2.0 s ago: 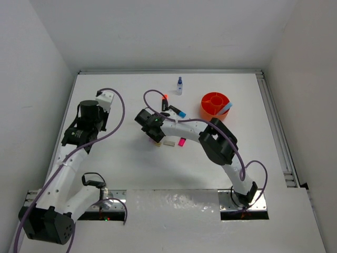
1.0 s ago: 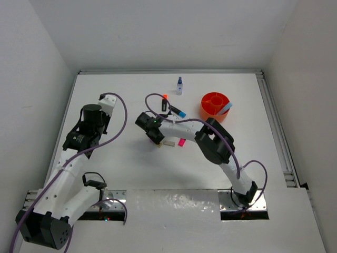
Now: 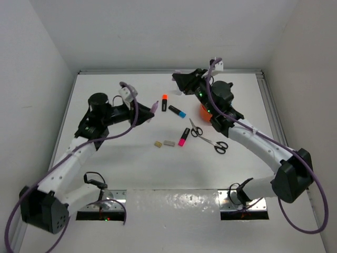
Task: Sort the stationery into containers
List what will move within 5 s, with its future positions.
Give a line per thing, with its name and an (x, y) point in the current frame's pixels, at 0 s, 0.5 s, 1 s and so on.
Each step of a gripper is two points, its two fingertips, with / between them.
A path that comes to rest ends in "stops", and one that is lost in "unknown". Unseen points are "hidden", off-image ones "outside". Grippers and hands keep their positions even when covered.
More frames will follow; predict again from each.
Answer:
purple highlighter cap: (176, 75) (177, 71) (171, 79) (169, 82) (168, 85) (166, 89) (166, 93) (164, 95) (164, 99) stops
purple highlighter body: (153, 111) (169, 104) (171, 102) (169, 104) (168, 105) (166, 107) (165, 108) (164, 108) (163, 109) stops
robot's left gripper: (152, 111)/(154, 114) (170, 104)/(170, 107) (172, 101)/(172, 104) (169, 103)/(170, 106) (168, 103)/(169, 106) (167, 104)/(167, 107) (165, 106)/(166, 109) (164, 105)/(165, 109) (163, 107)/(164, 110) (164, 110)/(164, 113) (163, 110)/(164, 113)
robot's right gripper: (175, 74)/(178, 74) (176, 70)/(178, 68) (171, 78)/(172, 75) (168, 80)/(168, 78) (167, 83)/(167, 81) (166, 88)/(166, 85) (165, 92)/(165, 90) (162, 101)/(163, 93) (164, 100)/(167, 85) (158, 101)/(162, 88) (159, 101)/(160, 98)

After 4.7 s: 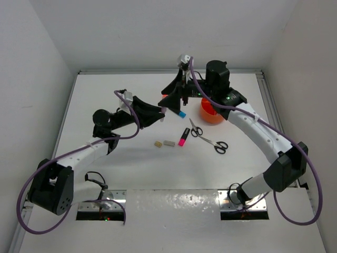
purple highlighter cap: (164, 101) (164, 101) (164, 103) (163, 104) (162, 103) (159, 104) (158, 103) (157, 101) (155, 98) stops
robot's left gripper: (164, 110)/(164, 113) (163, 110)/(164, 113) (162, 112)/(163, 115) (160, 111)/(161, 114) (159, 110)/(160, 113) (158, 110)/(159, 113) (159, 112)/(160, 114) (157, 106)/(158, 110) (157, 105)/(157, 109) (156, 105)/(157, 108) (157, 103)/(160, 113)
robot's right gripper: (158, 102)/(161, 92) (159, 102)/(160, 98) (157, 105)/(158, 101) (157, 105)/(158, 101) (155, 103)/(157, 100) (151, 105)/(153, 102) (150, 107)/(152, 104) (148, 103)/(151, 96) (149, 105)/(152, 95) (151, 102)/(152, 99) (152, 100)/(153, 97)

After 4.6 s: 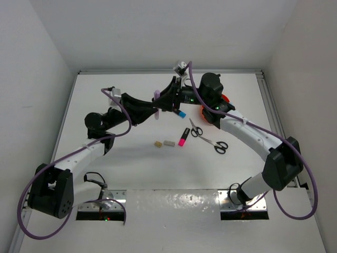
purple highlighter cap: (157, 96) (157, 96) (157, 96) (158, 95) (157, 97) (157, 98) (158, 99) (157, 101) (155, 102) stops
purple highlighter body: (157, 108) (157, 108) (157, 108) (157, 107) (157, 108) (157, 109) (157, 110) (155, 111) (154, 112) stops
robot's left gripper: (156, 105)/(157, 108) (157, 104)/(161, 113) (159, 105)/(162, 111) (161, 105)/(163, 109) (161, 108)/(163, 112) (161, 109)/(163, 113) (160, 109)/(162, 112) (158, 109)/(159, 112) stops
robot's right gripper: (151, 102)/(152, 99) (152, 100)/(153, 96) (151, 102)/(152, 99) (149, 105)/(154, 96) (149, 105)/(154, 92) (150, 99)/(154, 91) (151, 99)/(152, 95) (149, 101)/(151, 97) (148, 103)/(150, 100) stops

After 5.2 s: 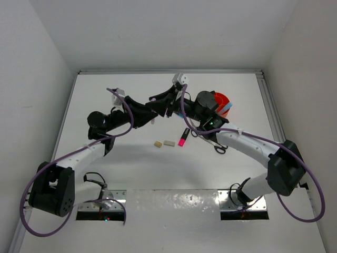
purple highlighter cap: (153, 103) (153, 104) (152, 104) (153, 104) (155, 103) (176, 96) hidden hidden hidden hidden hidden
purple highlighter body: (153, 113) (153, 114) (153, 114) (153, 114) (154, 114) (175, 106) (206, 104) (222, 110) hidden hidden hidden
robot's left gripper: (156, 108)/(157, 112) (154, 108)/(156, 112) (156, 109)/(157, 113) (156, 109)/(158, 112) (155, 105)/(159, 112) (153, 102)/(162, 119) (151, 102)/(161, 118) (149, 102)/(160, 117) stops
robot's right gripper: (147, 103)/(148, 100) (145, 107)/(149, 101) (147, 109)/(153, 99) (149, 107)/(151, 105) (150, 107)/(152, 104) (163, 101)/(166, 98) (222, 91)/(226, 92) (230, 100)/(233, 101) (228, 102)/(232, 103) (226, 106)/(229, 108) (221, 106)/(229, 110)

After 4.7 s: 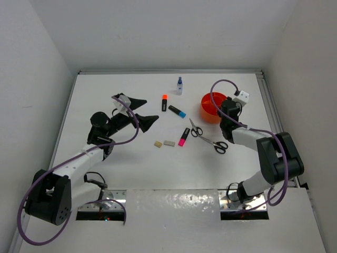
black highlighter with blue cap: (177, 111) (177, 111) (177, 111) (177, 111) (177, 111) (177, 111) (178, 111) (178, 113) (164, 117) (153, 127) (152, 129)
robot's left gripper: (147, 101)/(158, 115) (146, 100)/(158, 115) (146, 100)/(158, 115) (149, 107)/(154, 113) (139, 112)/(147, 116) (133, 113)/(143, 115) (133, 112)/(143, 114) (142, 115)/(149, 128) (148, 112)/(150, 128) (150, 118)/(150, 129) (150, 126)/(150, 128)
robot's right gripper: (224, 106)/(228, 108) (219, 105)/(230, 110) (217, 97)/(232, 103) (219, 95)/(220, 95) (175, 106)/(188, 104) (176, 113)/(188, 108) (180, 115)/(184, 113) (180, 118)/(183, 116) (160, 128)/(162, 126) (155, 131)/(157, 129) (152, 131)/(156, 128)

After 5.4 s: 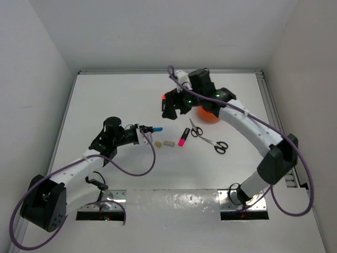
black highlighter with blue cap: (153, 130) (153, 118) (152, 111) (153, 111) (168, 110) (199, 106) (221, 103) (220, 105) (219, 107) stops
robot's left gripper: (153, 128)/(154, 131) (156, 117)/(157, 118) (156, 113)/(158, 115) (157, 113)/(158, 114) (150, 107)/(162, 120) (148, 110)/(160, 123) stops
robot's right gripper: (163, 115)/(174, 107) (164, 108)/(171, 103) (151, 108)/(157, 103) (148, 108)/(150, 105) (165, 105)/(167, 103) (213, 91)/(217, 92) (223, 96)/(226, 97) (222, 102)/(225, 103) (219, 102)/(223, 103) (217, 102)/(222, 104) (214, 103)/(223, 106)

